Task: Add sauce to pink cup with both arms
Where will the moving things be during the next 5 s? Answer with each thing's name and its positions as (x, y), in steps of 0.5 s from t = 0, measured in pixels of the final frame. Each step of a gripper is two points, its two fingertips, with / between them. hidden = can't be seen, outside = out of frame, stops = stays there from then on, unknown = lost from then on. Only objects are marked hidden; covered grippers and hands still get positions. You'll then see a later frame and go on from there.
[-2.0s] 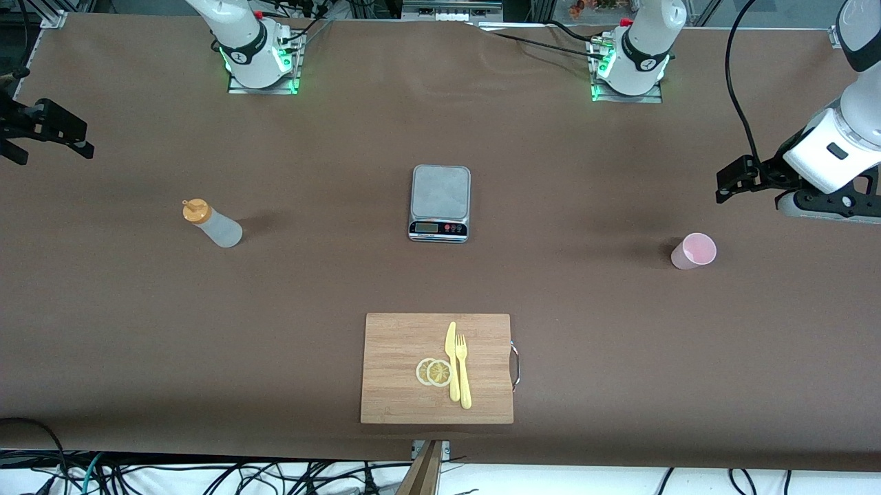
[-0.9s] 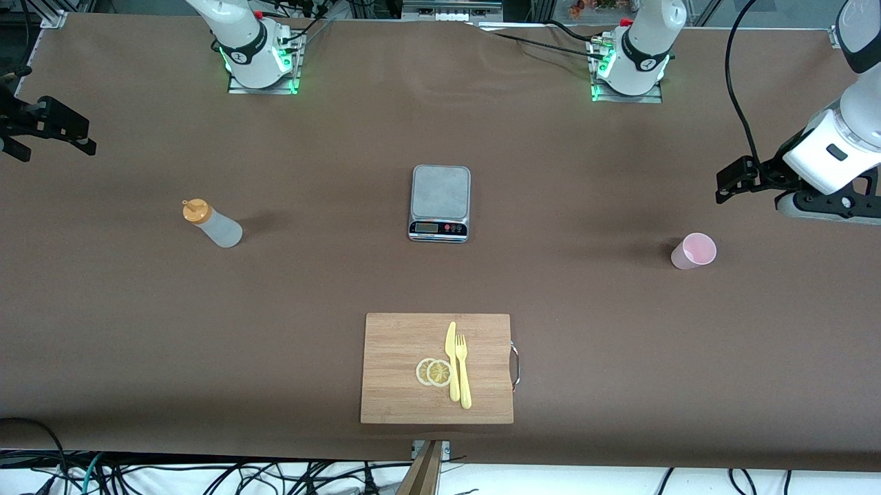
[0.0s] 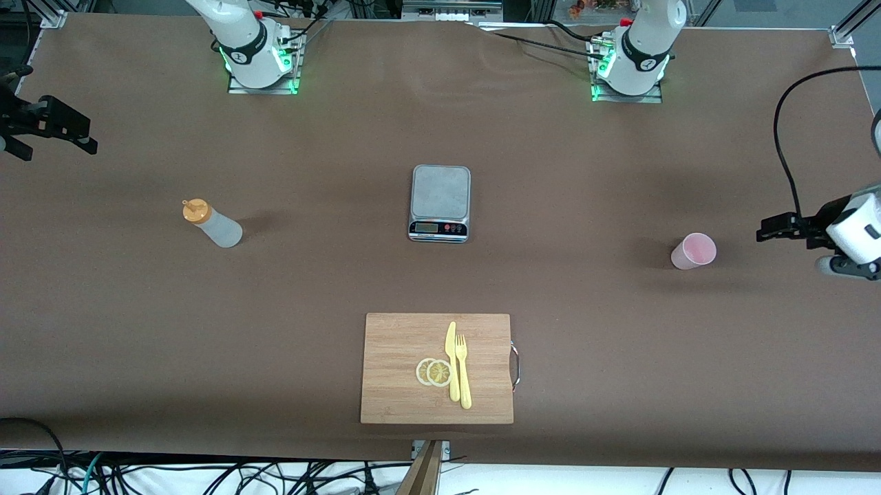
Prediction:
pink cup: (694, 252) (694, 252) (694, 252) (694, 252) (694, 249) (691, 249) (694, 247) (707, 244) (672, 234) (587, 213) hidden
robot's left gripper: (759, 236)/(805, 242) (744, 245)/(785, 251) (722, 243)/(759, 248) (705, 240)/(738, 244) (705, 244)/(716, 245) (703, 246)/(706, 245) (705, 244)/(705, 243) (733, 246)/(734, 246) (689, 237)/(691, 238) (608, 218)/(609, 218) (515, 185)/(516, 185)

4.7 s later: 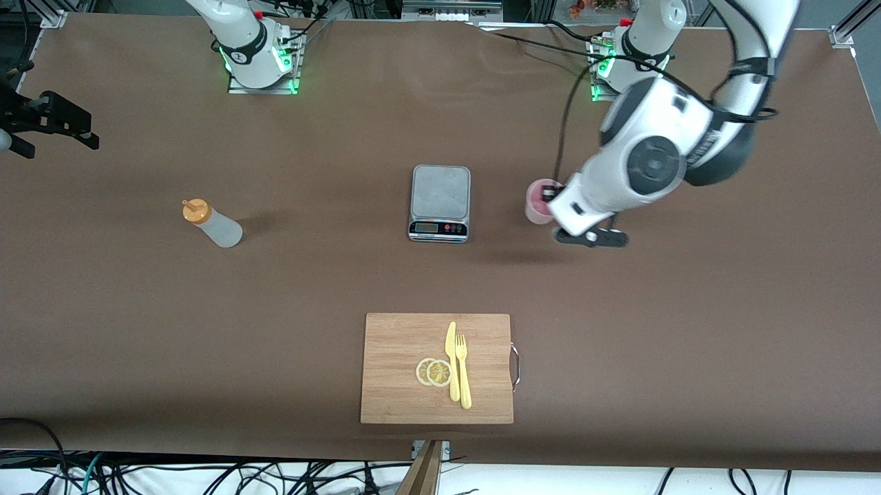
pink cup: (545, 202) hidden hidden hidden hidden hidden hidden (440, 183) stops
robot's left gripper: (562, 201)/(563, 201) (483, 176)/(485, 176) (459, 177)/(460, 177) (455, 180)/(456, 180) (450, 181)/(460, 181) (443, 172)/(478, 175) (462, 154)/(503, 156) (539, 172)/(584, 177) (614, 184)/(663, 193) (686, 183)/(738, 189) (696, 175)/(747, 180)
robot's right gripper: (34, 152)/(94, 144) (34, 152)/(94, 144) (34, 152)/(94, 144) (34, 152)/(94, 144) (35, 153)/(94, 143) (39, 151)/(98, 138) (52, 151)/(109, 134) (61, 146)/(115, 121) (52, 151)/(96, 112) (56, 183)/(75, 135) (84, 212)/(85, 169)

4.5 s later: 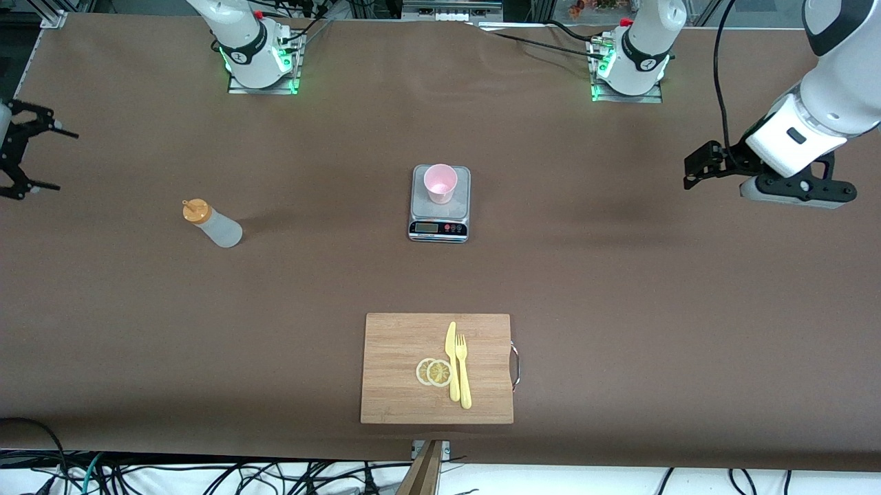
robot's left gripper: (688, 183)/(739, 189) (696, 175)/(748, 180) (699, 175)/(752, 179) (695, 175)/(748, 180) (697, 176)/(749, 180) (697, 176)/(749, 180) (697, 176)/(749, 180) (698, 176)/(750, 180) (704, 174)/(757, 178) stops
robot's right gripper: (57, 185)/(74, 138) (85, 213)/(86, 170) (131, 226)/(129, 189) (159, 229)/(157, 193) (179, 228)/(176, 192) (191, 228)/(188, 193) (200, 228)/(195, 193) (203, 231)/(199, 196) (208, 234)/(204, 199) (213, 236)/(209, 202) (217, 230)/(214, 208)

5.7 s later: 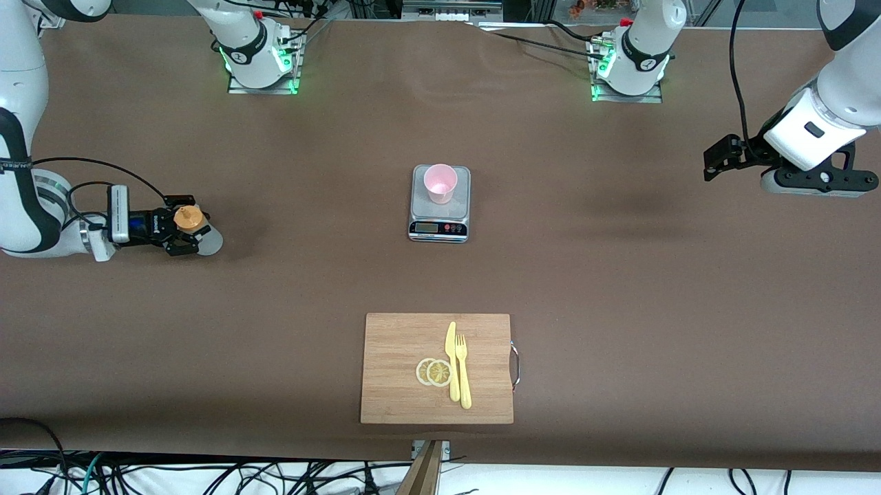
sauce bottle with orange cap: (200, 230) (200, 232) (213, 232) (243, 237) (276, 242) (304, 239) (328, 220) (360, 204) (374, 190) (379, 182) (384, 175)
robot's right gripper: (216, 227)/(215, 216) (218, 228)/(217, 217) (234, 229)/(232, 217) (267, 237)/(265, 225) (299, 243)/(297, 231) (327, 240)/(326, 228) (345, 221)/(344, 209) (378, 213)/(378, 201) (393, 197)/(394, 185) (391, 191)/(392, 180) (399, 184)/(400, 172)

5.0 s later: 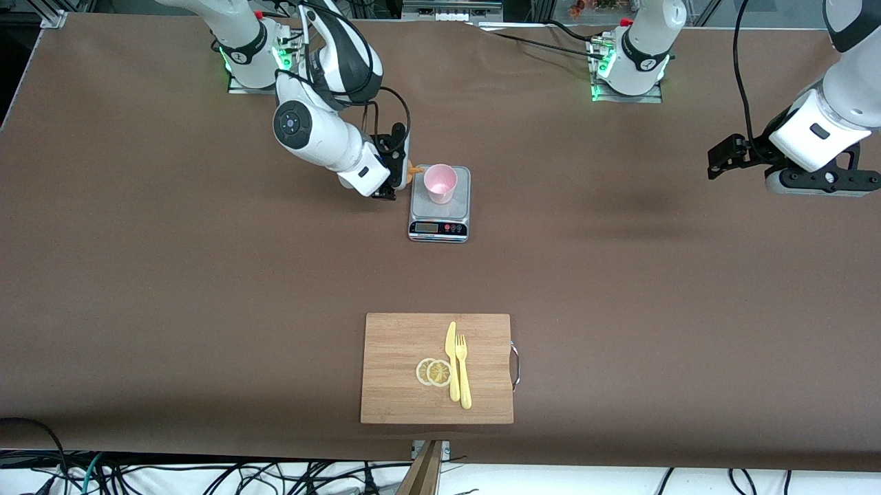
sauce bottle with orange cap: (384, 175) (384, 172) (385, 171) (386, 169) (388, 168) (387, 167) (387, 166) (387, 166) (378, 171) (367, 177) (341, 182)
robot's right gripper: (400, 183)/(401, 172) (403, 179)/(404, 168) (407, 177)/(408, 166) (407, 179)/(408, 169) (405, 181)/(406, 170) (402, 179)/(403, 170) (402, 181)/(402, 169) (402, 179)/(403, 170) (399, 183)/(400, 170) (384, 185)/(386, 172) (356, 189)/(356, 174)

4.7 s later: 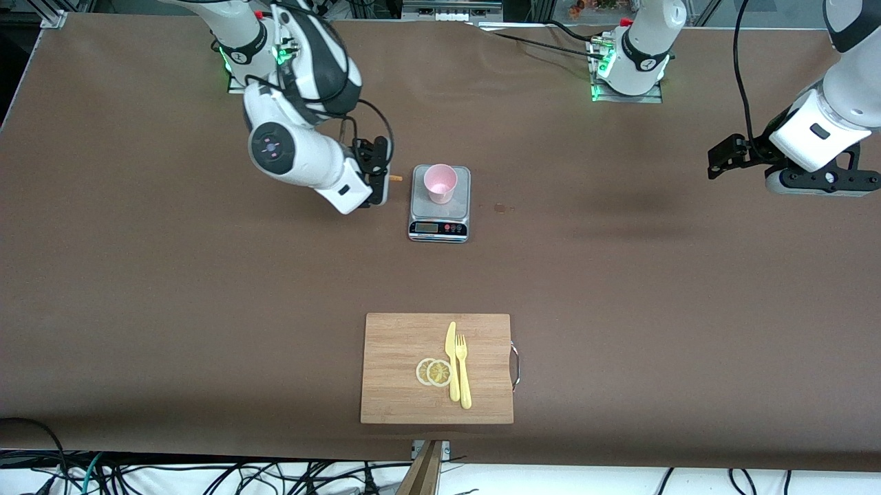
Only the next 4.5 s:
sauce bottle with orange cap: (362, 180) (320, 184) (272, 183) (228, 179) (209, 185) (211, 192) (222, 200) (226, 203) stops
robot's right gripper: (373, 187)/(375, 173) (335, 190)/(334, 175) (290, 187)/(286, 172) (247, 182)/(242, 168) (230, 183)/(225, 170) (233, 187)/(228, 175) (240, 193)/(235, 182) (248, 199)/(245, 187) stops

